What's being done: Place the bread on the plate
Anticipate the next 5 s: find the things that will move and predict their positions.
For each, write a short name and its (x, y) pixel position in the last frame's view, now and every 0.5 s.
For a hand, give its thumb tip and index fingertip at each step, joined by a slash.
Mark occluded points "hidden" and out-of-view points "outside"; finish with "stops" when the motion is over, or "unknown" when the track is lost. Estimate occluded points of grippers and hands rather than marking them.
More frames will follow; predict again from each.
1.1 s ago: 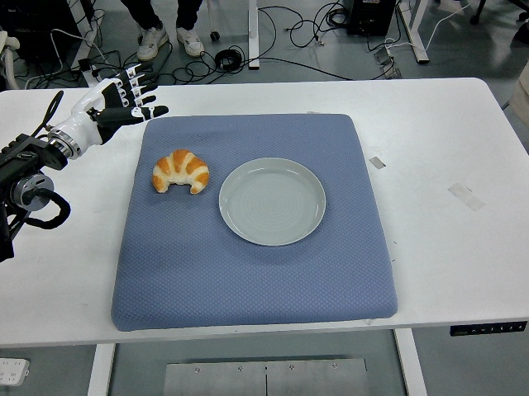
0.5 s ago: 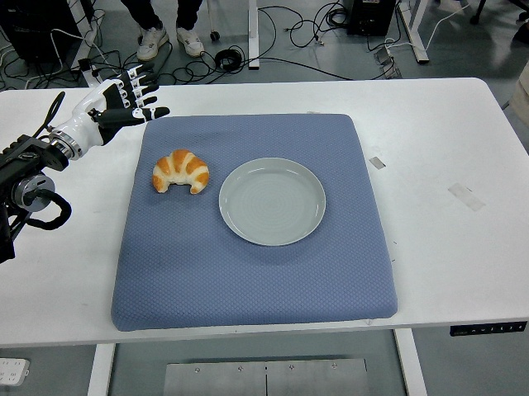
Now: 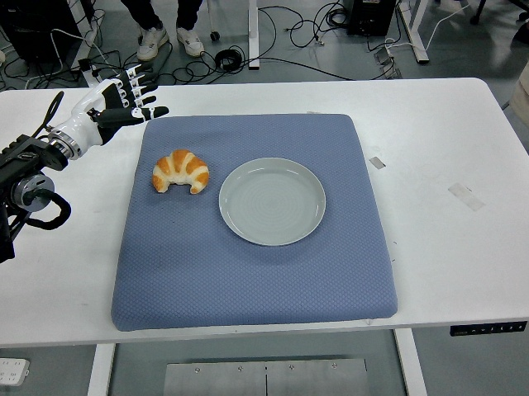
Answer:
black and white robot hand: (168, 110)/(153, 66) (172, 111)/(157, 67) (175, 110)/(159, 65) (177, 108)/(161, 62) (172, 100)/(173, 42) (165, 115)/(184, 56) (165, 153)/(192, 100) (170, 180)/(196, 131) (188, 186)/(210, 144) (191, 182)/(209, 155) (193, 175)/(207, 158)

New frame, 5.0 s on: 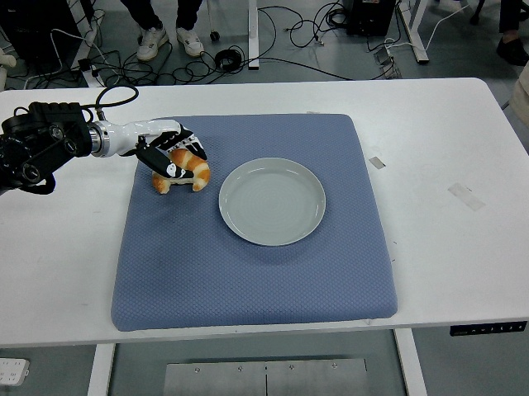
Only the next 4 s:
croissant: (182, 169) (216, 133) (249, 139) (269, 178) (262, 194) (272, 199) stops
black and white robot hand: (193, 175)/(207, 158) (227, 138)/(242, 120) (261, 145)/(277, 127) (280, 184)/(298, 168) (273, 201)/(289, 185) (272, 202)/(298, 170) (274, 171)/(301, 122) (262, 107)/(278, 46) (239, 68)/(240, 6)

